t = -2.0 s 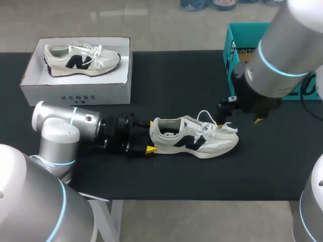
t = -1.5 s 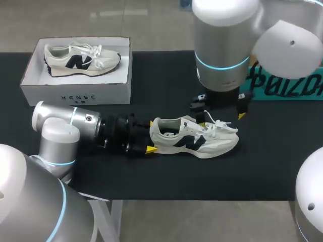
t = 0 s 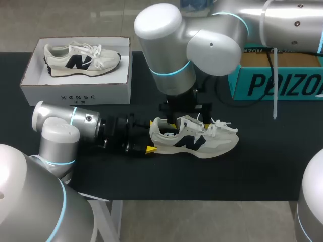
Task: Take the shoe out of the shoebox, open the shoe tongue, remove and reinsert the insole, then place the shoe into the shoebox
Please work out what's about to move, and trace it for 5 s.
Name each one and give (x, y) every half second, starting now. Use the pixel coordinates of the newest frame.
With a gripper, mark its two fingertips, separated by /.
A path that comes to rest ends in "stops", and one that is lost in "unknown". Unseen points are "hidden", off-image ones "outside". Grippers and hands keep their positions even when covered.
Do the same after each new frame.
robot's right gripper: (179, 128)/(205, 128) (171, 131)/(197, 129) (175, 133)/(199, 129) (185, 128)/(204, 126) (201, 124)/(203, 124) (212, 121)/(213, 121) (200, 124)/(211, 125) (210, 130)/(211, 130) (205, 127)/(216, 128) (191, 143)/(221, 133) (198, 150)/(219, 130)

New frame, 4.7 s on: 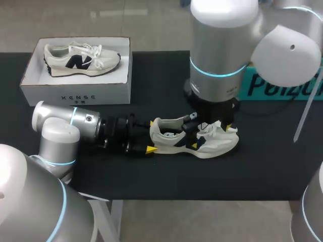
robot's right gripper: (195, 146)/(222, 132) (199, 152)/(214, 130) (193, 148)/(194, 131) (185, 134)/(185, 134) (186, 127)/(186, 127) (185, 123)/(185, 123) (187, 126)/(187, 126) (188, 129)/(188, 129) (188, 133)/(188, 132) (189, 137)/(190, 131) (187, 147)/(187, 142)

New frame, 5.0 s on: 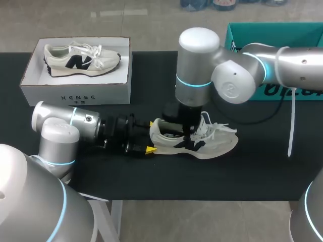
robot's right gripper: (187, 147)/(187, 142) (187, 145)/(187, 145) (186, 138)/(186, 138) (187, 132)/(187, 132) (184, 136)/(186, 130) (184, 135)/(186, 128) (184, 141)/(187, 133) (183, 146)/(183, 144) (184, 146)/(184, 146) (183, 141)/(183, 141) (186, 134)/(186, 134)

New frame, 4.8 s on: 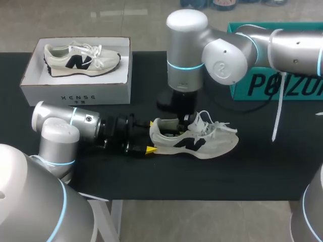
robot's right gripper: (184, 137)/(184, 137) (186, 134)/(186, 134) (185, 134)/(185, 134) (186, 131)/(186, 131) (185, 136)/(188, 128) (185, 143)/(187, 134) (183, 148)/(184, 145) (183, 148)/(183, 148) (185, 144)/(185, 144) (187, 135)/(187, 135) (185, 133)/(185, 133)

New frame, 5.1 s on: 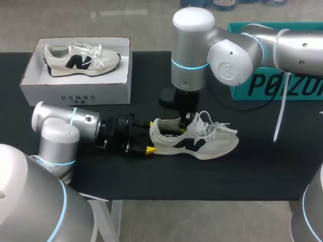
robot's right gripper: (186, 133)/(186, 133) (185, 131)/(185, 131) (185, 132)/(185, 131) (184, 134)/(186, 128) (182, 138)/(184, 131) (180, 147)/(181, 141) (180, 148)/(180, 148) (180, 148)/(180, 148) (180, 147)/(180, 147) (179, 139)/(179, 139) (180, 131)/(180, 131)

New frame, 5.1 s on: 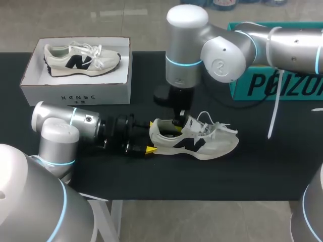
black insole: (191, 141) (191, 141) (191, 140) (191, 140) (191, 141) (192, 143) (192, 144) (192, 143) (192, 140) (194, 137) (195, 135)
robot's right gripper: (180, 131)/(180, 131) (183, 131)/(183, 131) (182, 134)/(184, 129) (182, 143)/(184, 136) (182, 144)/(182, 143) (183, 147)/(184, 146) (183, 147)/(183, 146) (181, 142)/(181, 141) (180, 134)/(180, 134) (187, 129)/(187, 129) (193, 125)/(193, 124)

